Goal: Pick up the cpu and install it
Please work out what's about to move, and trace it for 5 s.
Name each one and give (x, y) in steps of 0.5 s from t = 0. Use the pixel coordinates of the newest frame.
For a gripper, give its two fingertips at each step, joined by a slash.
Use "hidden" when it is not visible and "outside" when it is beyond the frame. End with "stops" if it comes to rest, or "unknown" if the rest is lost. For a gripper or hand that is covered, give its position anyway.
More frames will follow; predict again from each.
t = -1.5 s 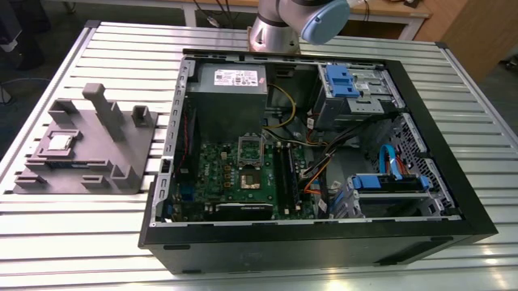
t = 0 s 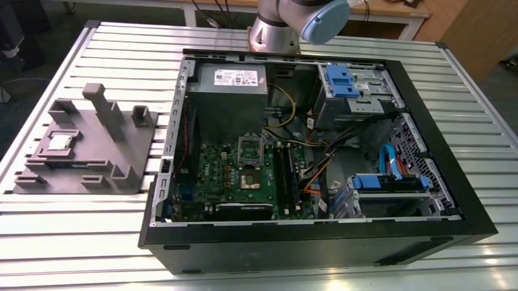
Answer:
gripper: (22, 77)/outside (23, 78)/outside (23, 79)/outside (24, 79)/outside (24, 80)/outside (24, 80)/outside (25, 81)/outside (25, 81)/outside (27, 84)/outside (31, 88)/outside (34, 93)/outside

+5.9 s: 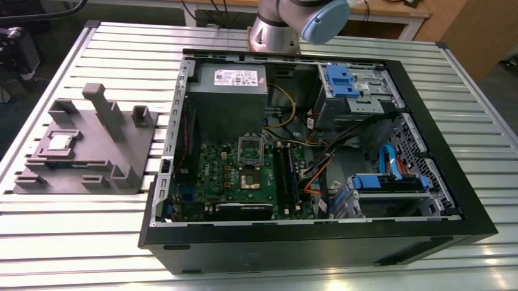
gripper: (36, 96)/(1, 95) (37, 96)/(1, 95) (37, 96)/(1, 95) (37, 96)/(0, 96) (38, 98)/(2, 98) (41, 101)/(6, 102) (44, 106)/(9, 106) (48, 109)/(13, 110) (51, 113)/(17, 113) (54, 116)/(21, 117) (57, 120)/(25, 120)

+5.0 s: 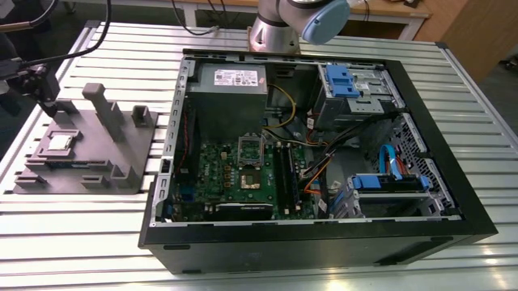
gripper: (57, 120)/(25, 120) (60, 123)/(28, 123) (62, 126)/(31, 126) (63, 127)/(32, 127) (64, 128)/(33, 128) (64, 128)/(33, 128) (64, 128)/(33, 128) (64, 129)/(34, 129) (66, 131)/(36, 131) (68, 134)/(38, 134) (73, 138)/(43, 137)

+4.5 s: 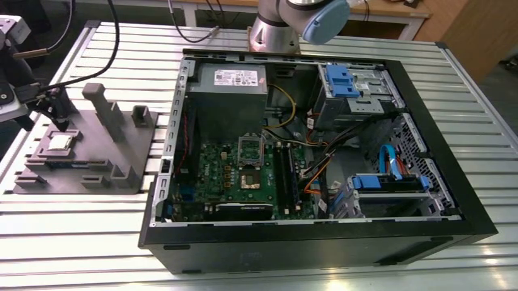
gripper: (68, 134)/(38, 134) (73, 138)/(43, 137) (75, 141)/(46, 141) (77, 144)/(48, 144) (79, 146)/(51, 146) (80, 147)/(51, 147) stops

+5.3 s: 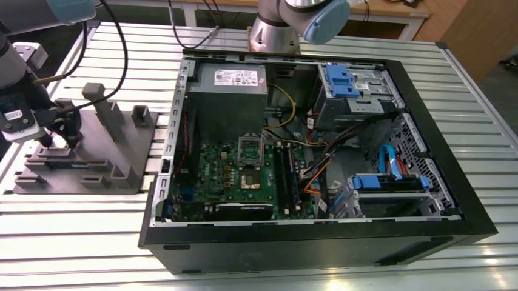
silver CPU chip: (60, 142) (60, 142) (60, 142) (57, 139) (54, 136) (50, 131) (43, 123) (37, 117) stops
gripper: (78, 149)/(54, 149) (76, 150)/(57, 150) (76, 149)/(57, 149) (74, 147)/(55, 147) (71, 144)/(51, 144) (67, 138)/(46, 138) (61, 132)/(40, 132) (56, 126)/(34, 126) stops

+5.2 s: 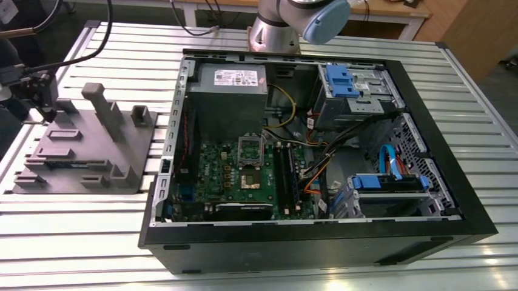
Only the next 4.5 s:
silver CPU chip: (36, 116) (36, 115) (35, 114) (34, 113) (33, 112) (32, 111) (31, 110) (30, 109) stops
gripper: (55, 125)/(33, 125) (54, 123)/(32, 123) (53, 123)/(31, 122) (53, 122)/(31, 122) (52, 122)/(30, 122) (51, 121)/(29, 120) (50, 119)/(28, 119) stops

